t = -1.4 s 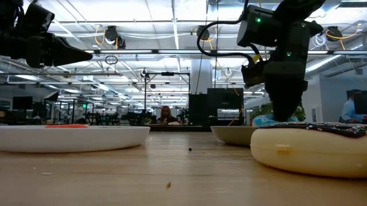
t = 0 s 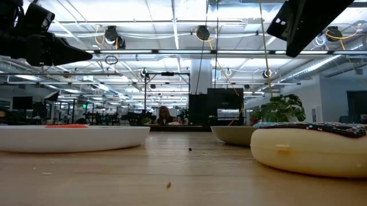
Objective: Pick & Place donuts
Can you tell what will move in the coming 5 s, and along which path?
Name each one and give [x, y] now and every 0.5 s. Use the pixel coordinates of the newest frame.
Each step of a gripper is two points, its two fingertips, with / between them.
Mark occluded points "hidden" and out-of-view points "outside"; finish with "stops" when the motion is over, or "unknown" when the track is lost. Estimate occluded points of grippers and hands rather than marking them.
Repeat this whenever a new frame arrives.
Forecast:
chocolate sprinkled donut: [316, 149] [316, 149] [316, 149] [316, 149] [316, 149] [316, 149] [316, 149] [316, 149] [311, 147] [305, 93] [314, 16]
robot's right gripper: [286, 54]/[285, 55] outside outside outside [297, 72]/[297, 72] [279, 101]/[262, 107] [270, 111]/[247, 116] [290, 154]/[260, 150] [293, 176]/[267, 170] [272, 118]/[269, 119] [301, 34]/[300, 36]

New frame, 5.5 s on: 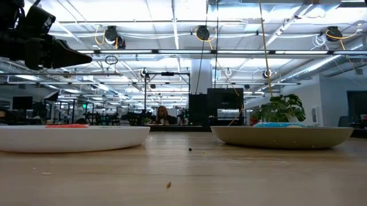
chocolate sprinkled donut: hidden hidden [261, 1] [245, 59] [236, 95] [240, 116] [243, 125] [239, 121] [241, 122] stops
robot's right gripper: outside/[303, 2] outside [251, 6]/[250, 6] [231, 61]/[231, 61] [228, 112]/[228, 112] [232, 130]/[232, 130] [233, 138]/[232, 138] [230, 131]/[228, 132] [234, 123]/[231, 125] [222, 80]/[221, 85] [227, 88]/[226, 88]

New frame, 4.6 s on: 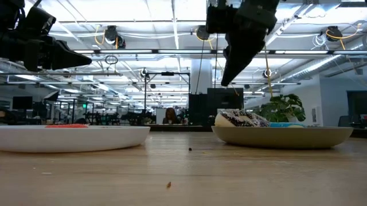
robot's right gripper: [221, 84]/[221, 88] [228, 92]/[228, 92] [238, 124]/[238, 124] [226, 102]/[226, 102] [235, 35]/[235, 35] outside outside outside outside outside outside

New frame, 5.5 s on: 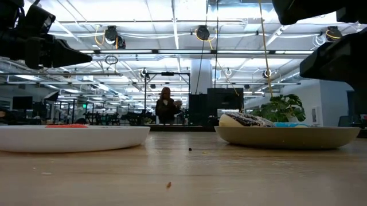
pink frosted donut: hidden hidden [362, 18] [303, 13] [292, 11] [304, 7] [307, 35] [317, 102] [335, 100] [325, 117] [315, 117]
robot's right gripper: outside outside outside [278, 18]/[278, 19] [276, 28]/[276, 29] [289, 22]/[289, 23] [283, 35]/[282, 35] [306, 113]/[305, 113] [321, 117]/[320, 117] [317, 140]/[317, 141] [311, 140]/[310, 142]

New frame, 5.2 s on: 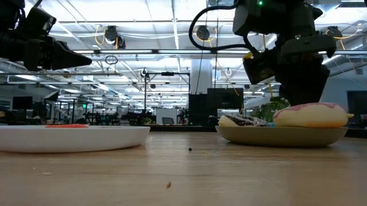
blue frosted donut: [280, 131] [280, 131] [280, 131] [280, 131] [280, 131] [279, 131] [275, 131] stops
pink frosted donut: [311, 117] [311, 119] [311, 121] [311, 121] [311, 121] [309, 121] [305, 122] [302, 123] stops
beige plate: [282, 136] [282, 136] [282, 136] [282, 136] [282, 136] [280, 136] [276, 136] stops
robot's right gripper: [304, 134]/[303, 137] [300, 127]/[299, 132] [298, 118]/[296, 126] [293, 75]/[291, 87] [331, 76]/[331, 76] [347, 98]/[347, 98] [329, 117]/[329, 117] [329, 109]/[329, 109] [346, 65]/[346, 65] [278, 16]/[278, 16] [276, 47]/[276, 47]

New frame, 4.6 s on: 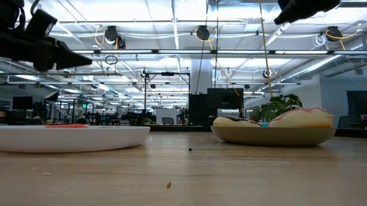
robot's left gripper: [94, 60]/[94, 60] [93, 64]/[93, 64] [93, 64]/[93, 64] [92, 43]/[92, 42] [90, 42]/[89, 42] [83, 36]/[81, 36] [85, 42]/[83, 41] [85, 45]/[83, 45] [86, 50]/[84, 49] stops
robot's right gripper: [277, 17]/[277, 17] [278, 49]/[278, 49] [290, 43]/[290, 43] [292, 50]/[292, 50] [292, 58]/[292, 58] [295, 58]/[295, 58] [296, 46]/[296, 46] [298, 56]/[298, 56] [297, 52]/[297, 52] stops

